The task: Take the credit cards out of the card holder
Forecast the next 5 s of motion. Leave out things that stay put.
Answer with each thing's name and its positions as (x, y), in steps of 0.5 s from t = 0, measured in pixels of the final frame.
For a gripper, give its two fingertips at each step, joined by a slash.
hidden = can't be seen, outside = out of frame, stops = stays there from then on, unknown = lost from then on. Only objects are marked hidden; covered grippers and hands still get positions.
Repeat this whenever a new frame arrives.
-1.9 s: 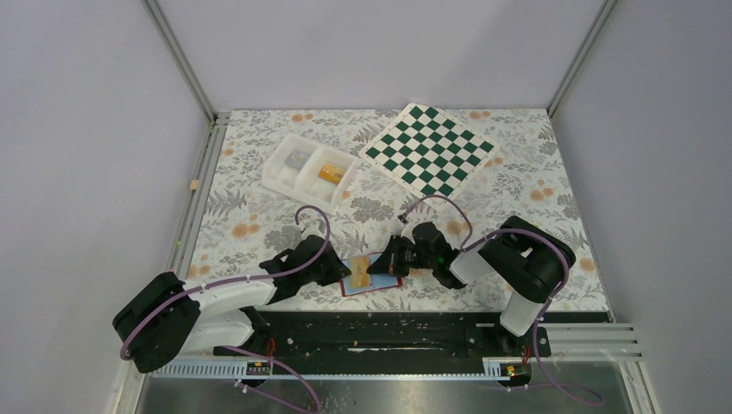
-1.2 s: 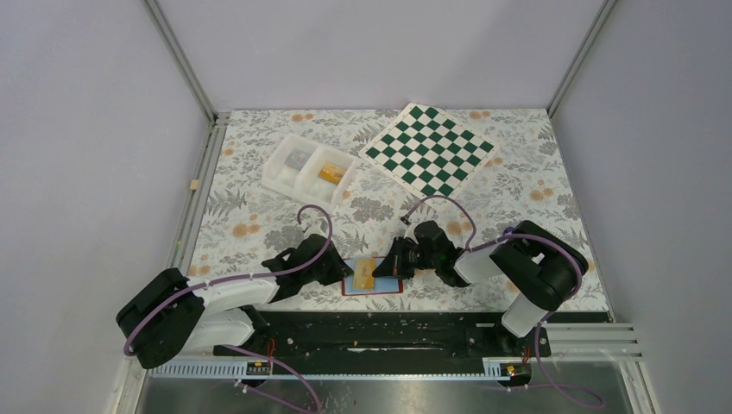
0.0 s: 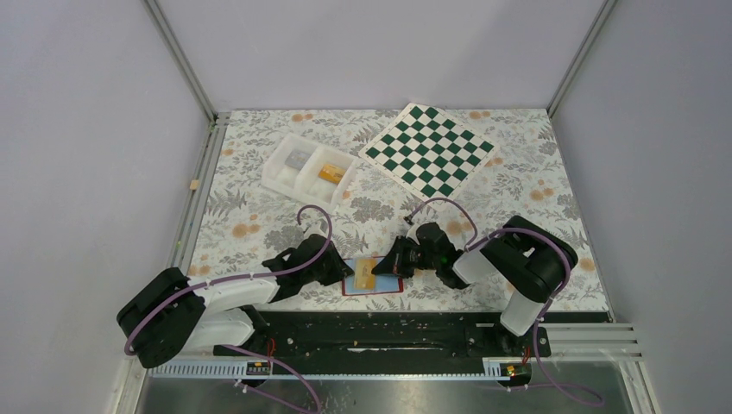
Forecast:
orange credit card: (365, 274) (378, 273) (390, 260) (391, 251) (390, 256) (385, 275) (386, 280) (383, 270) (388, 234) (385, 225) (379, 234)
robot's left gripper: (352, 273)/(353, 272) (352, 273)/(353, 273) (353, 259)/(365, 256) (374, 257)/(383, 256) (387, 261)/(387, 261) (378, 284)/(378, 284) (380, 289)/(380, 289) (364, 260)/(371, 262) (365, 246)/(371, 243) (371, 234)/(377, 231) (370, 231)/(370, 231)
robot's right gripper: (373, 270)/(373, 270) (385, 269)/(385, 269) (397, 256)/(397, 256) (399, 250)/(399, 250) (397, 251)/(402, 252) (387, 261)/(395, 255) (384, 267)/(386, 264) (385, 254)/(385, 254) (404, 217)/(404, 217) (398, 215)/(398, 215) (390, 232)/(391, 234)

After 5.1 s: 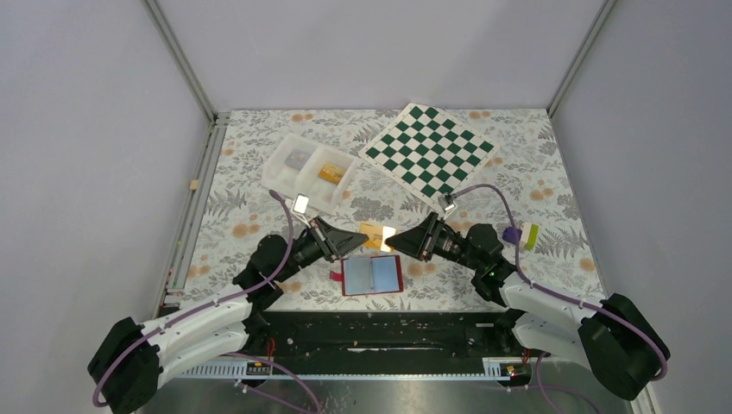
orange credit card: (377, 237) (379, 235) (381, 233) (383, 232) (384, 230) (386, 228) (366, 209) (339, 184) (328, 171) stops
robot's left gripper: (367, 236)/(367, 235) (365, 252)/(365, 252) (361, 249)/(367, 247) (373, 238)/(376, 235) (376, 231)/(377, 230) (382, 233)/(382, 232) (356, 203)/(356, 203) (315, 163)/(315, 163) (324, 166)/(325, 166) (329, 167)/(329, 167) (332, 167)/(332, 167)
robot's right gripper: (387, 239)/(388, 241) (384, 255)/(385, 255) (390, 244)/(390, 244) (394, 233)/(394, 233) (395, 235)/(395, 235) (397, 234)/(397, 234) (403, 230)/(405, 238) (413, 238)/(423, 245) (414, 242)/(427, 248) stops

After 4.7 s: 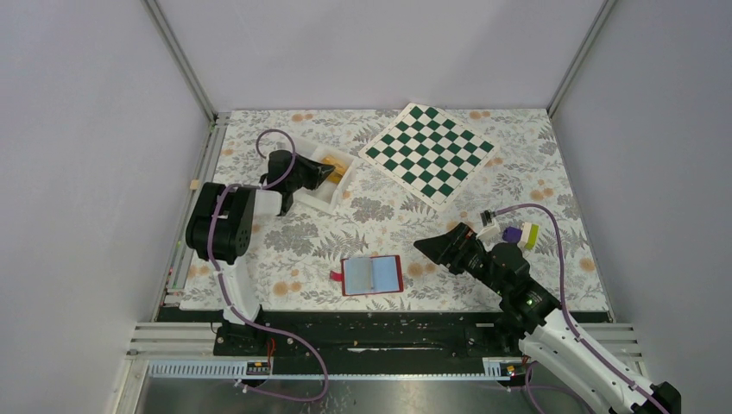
robot's left gripper: (332, 166)/(332, 166) (334, 167)/(334, 167) (336, 171)/(337, 170) (334, 175)/(336, 173) (330, 179)/(334, 174) (321, 173)/(328, 166) (331, 220)/(340, 216) (330, 271)/(338, 269) (336, 276)/(338, 275) (337, 274)/(337, 274) (342, 270)/(342, 269)
robot's right gripper: (415, 242)/(429, 250) (416, 243)/(429, 251) (417, 244)/(431, 251) (418, 245)/(432, 252) (418, 243)/(431, 251) (417, 244)/(432, 251) (411, 256)/(419, 260) (373, 266)/(386, 268) (363, 268)/(373, 269) (370, 271)/(377, 270) (379, 270)/(380, 270)

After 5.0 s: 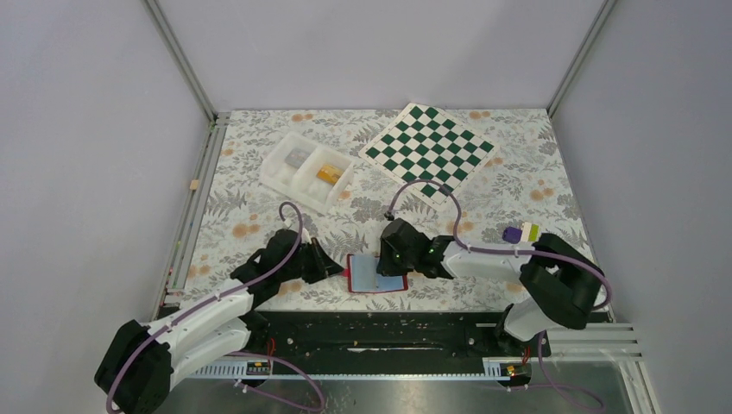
robot's right gripper: (377, 270)/(382, 269) (357, 267)/(378, 265) (360, 273)/(378, 272) (357, 273)/(377, 271) (367, 273)/(373, 272) (363, 271)/(379, 270) (354, 275)/(376, 272) (359, 273)/(366, 273) (363, 273)/(366, 272) (357, 277)/(377, 273) (363, 277)/(372, 275)

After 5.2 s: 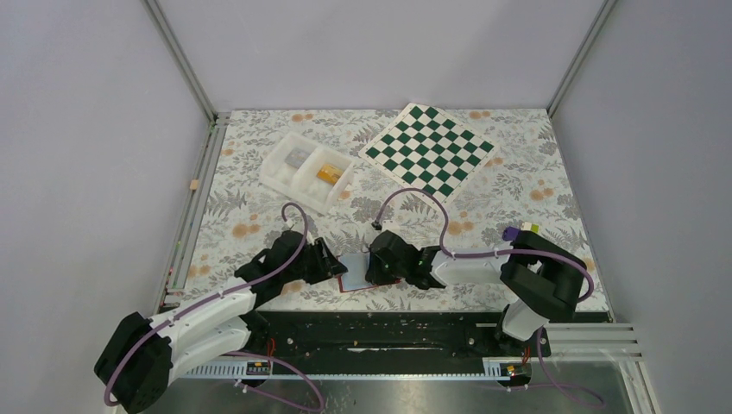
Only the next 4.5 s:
robot's left gripper: (338, 271)/(346, 268) (331, 262)/(338, 260) (344, 266)/(352, 264) (342, 268)/(345, 268) (331, 271)/(334, 270) (327, 276)/(329, 275) stops
robot's right gripper: (367, 277)/(367, 277) (367, 275)/(367, 275) (368, 275)/(368, 275) (370, 274)/(377, 274) (346, 257)/(372, 253) (349, 271)/(377, 262) (347, 273)/(374, 263) (347, 273)/(374, 263) (350, 272)/(368, 264) (356, 270)/(368, 264)

